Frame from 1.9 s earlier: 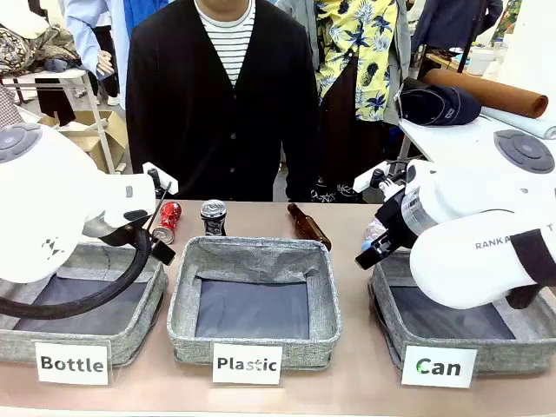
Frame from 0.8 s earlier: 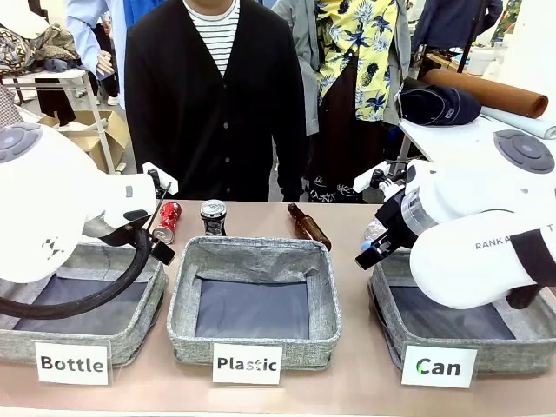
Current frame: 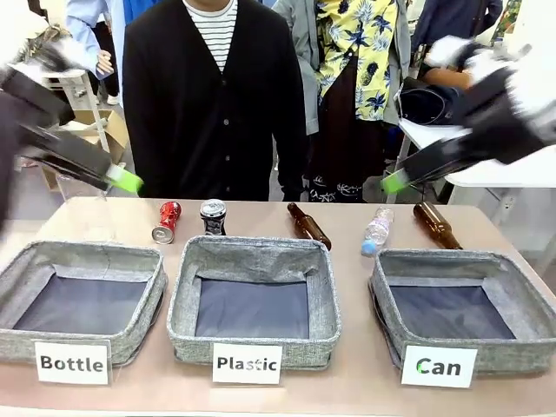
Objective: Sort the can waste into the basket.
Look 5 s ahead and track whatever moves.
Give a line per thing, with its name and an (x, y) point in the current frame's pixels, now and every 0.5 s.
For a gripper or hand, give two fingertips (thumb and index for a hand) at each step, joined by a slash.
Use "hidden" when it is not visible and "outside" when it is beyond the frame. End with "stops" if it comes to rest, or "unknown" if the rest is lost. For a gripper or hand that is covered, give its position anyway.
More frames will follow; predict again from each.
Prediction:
crushed red can: (167, 222) (167, 222) (167, 222) (167, 222) (167, 222) (167, 222) (167, 222) (167, 222) (167, 222) (169, 222) (163, 208)
small plastic bottle with blue cap: (377, 231) (377, 231) (377, 231) (378, 232) (356, 198) (310, 210) (294, 285) (233, 319) (234, 319) (236, 312) (238, 310)
hand on the right: outside outside (355, 192)/(372, 183) (362, 224)/(385, 221) (341, 205)/(369, 210) (297, 206)/(327, 222) (274, 259)/(329, 278) (328, 223)/(356, 234) outside outside (278, 186)/(286, 195)
robot's left gripper: (129, 187)/(108, 185) outside outside outside (132, 206)/(100, 213) (142, 205)/(106, 211) (168, 210)/(132, 215) (185, 230)/(151, 234) (180, 231)/(147, 233) (174, 229)/(169, 230) (171, 220)/(161, 221)
robot's right gripper: (426, 180)/(391, 183) outside outside outside stops

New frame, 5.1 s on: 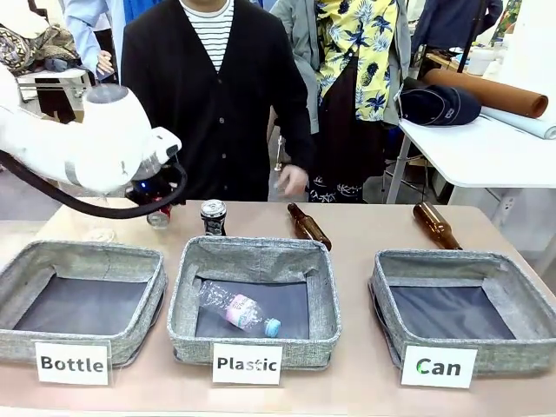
crushed red can: (162, 205) (102, 208) (63, 221) (35, 204) hidden hidden hidden hidden (88, 171) (298, 212) (309, 191)
brown glass bottle: (309, 228) (309, 228) (283, 194) (224, 161) (180, 152) (108, 244) (113, 298) (112, 308) stops
hand on the left: outside outside outside (210, 136)/(215, 173) (193, 137)/(200, 164) (127, 242)/(82, 262) (130, 305)/(86, 321) (129, 268)/(119, 277) (164, 209)/(163, 215) (193, 199)/(187, 205) outside
hand on the right: (278, 186)/(286, 195) (292, 228)/(321, 238) (266, 192)/(298, 209) (219, 146)/(235, 173) (214, 140)/(218, 160) (246, 187)/(251, 198) (286, 200)/(290, 204) outside outside outside (372, 206)/(394, 210)
robot's left gripper: (170, 211)/(160, 211) (137, 206)/(129, 205) (30, 240)/(25, 237) (60, 235)/(57, 231) outside outside outside outside (145, 196)/(157, 187) (306, 230)/(308, 219) (295, 207)/(297, 197)

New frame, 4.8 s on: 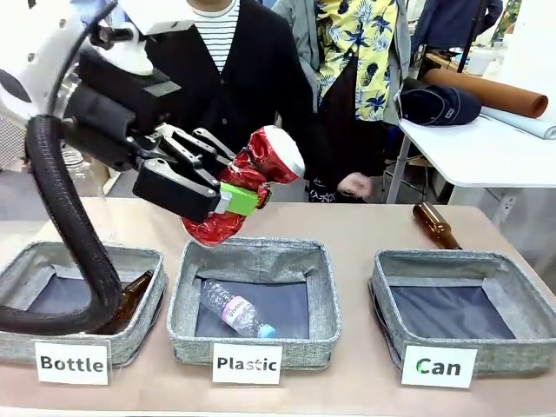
crushed red can: (244, 185) (406, 199) (488, 277) (490, 302) (488, 317) (473, 301) stops
brown glass bottle: (437, 228) (438, 228) hidden hidden (222, 153) hidden hidden (45, 252) (63, 301) (67, 309) (68, 310)
hand on the left: outside outside (209, 180)/(212, 188) outside outside outside outside (65, 253)/(23, 245) (70, 289)/(17, 283) (121, 235)/(98, 237) (162, 207)/(165, 212)
hand on the right: (340, 187)/(356, 195) (420, 235)/(452, 231) outside outside (225, 145)/(223, 172) (219, 149)/(221, 172) (233, 171)/(241, 185) outside outside outside outside
robot's left gripper: (264, 212)/(269, 201) (415, 215)/(412, 204) (499, 293)/(496, 280) (488, 297)/(476, 262) (499, 290)/(487, 257) (497, 293)/(483, 251) (455, 256)/(447, 218) (387, 255)/(388, 216) (360, 259)/(365, 220) (341, 246)/(347, 208) (191, 206)/(202, 189)
robot's right gripper: outside outside outside outside outside outside outside (550, 251)/(548, 223) outside outside (453, 229)/(448, 198)

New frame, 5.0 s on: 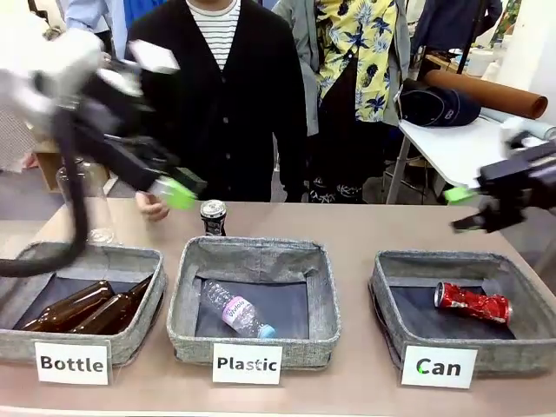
small plastic bottle with blue cap: (236, 309) (236, 309) (236, 309) (236, 309) (236, 309) (236, 309) (234, 312) (225, 314) (216, 316) stops
large clear plastic bottle: (85, 198) (85, 198) (85, 198) (88, 198) (141, 147) (261, 222) (287, 295) (274, 305) (261, 303) stops
hand on the left: (162, 207)/(165, 212) (168, 191)/(165, 195) (104, 164)/(80, 155) (90, 173)/(59, 161) (155, 120)/(122, 134) (265, 186)/(255, 210) (307, 245)/(277, 274) (273, 197)/(256, 215) (229, 147)/(231, 154) (205, 180)/(204, 188) outside
robot's left gripper: (191, 206)/(202, 189) outside outside outside outside outside outside outside outside/(11, 206) (69, 189)/(69, 197) (131, 187)/(140, 184)
robot's right gripper: (453, 229)/(448, 198) (365, 243)/(362, 215) (440, 182)/(454, 141) (429, 190)/(442, 150) stops

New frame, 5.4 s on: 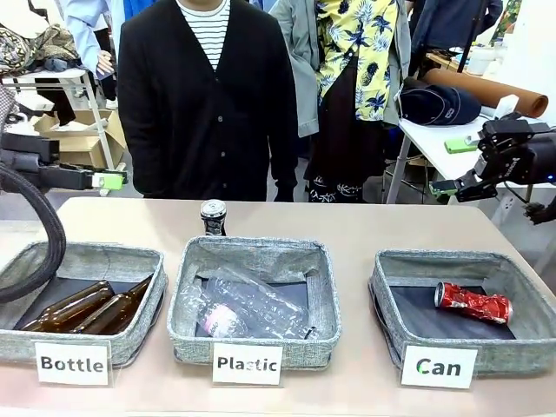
crushed black can: (214, 222) (214, 222) (214, 222) (214, 222) (214, 222) (214, 222) (214, 218) (213, 197) (211, 175) (201, 188) (191, 200)
robot's left gripper: (121, 185)/(128, 179) (149, 194)/(144, 181) (184, 231)/(182, 211) (193, 241)/(192, 220) (204, 230)/(199, 213) (213, 232)/(207, 215) (226, 230)/(224, 219) (230, 228)/(229, 222) (215, 178)/(215, 168) (150, 184)/(154, 179) (132, 197)/(140, 190)

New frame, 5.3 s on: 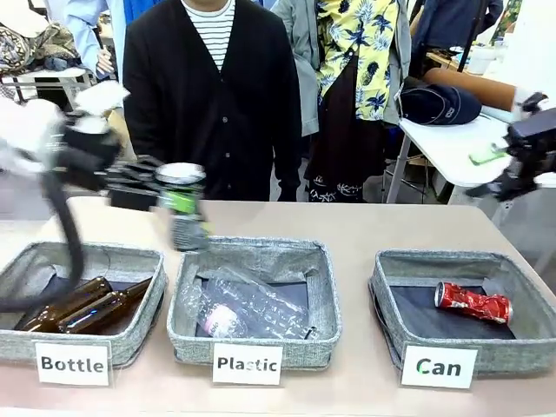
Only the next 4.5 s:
crushed black can: (185, 207) (429, 207) (420, 214) (410, 221) (401, 228) (431, 239) (461, 254) (476, 297) (501, 325) (504, 331)
robot's left gripper: (193, 206)/(198, 195) (433, 216)/(434, 195) (438, 216)/(438, 195) (445, 216)/(445, 195) (416, 210)/(413, 190) (442, 253)/(438, 236) (481, 264)/(477, 247) (480, 267)/(473, 234) (475, 255)/(465, 216) (377, 187)/(359, 160)
robot's right gripper: (467, 197)/(471, 160) outside outside outside outside outside outside outside outside outside

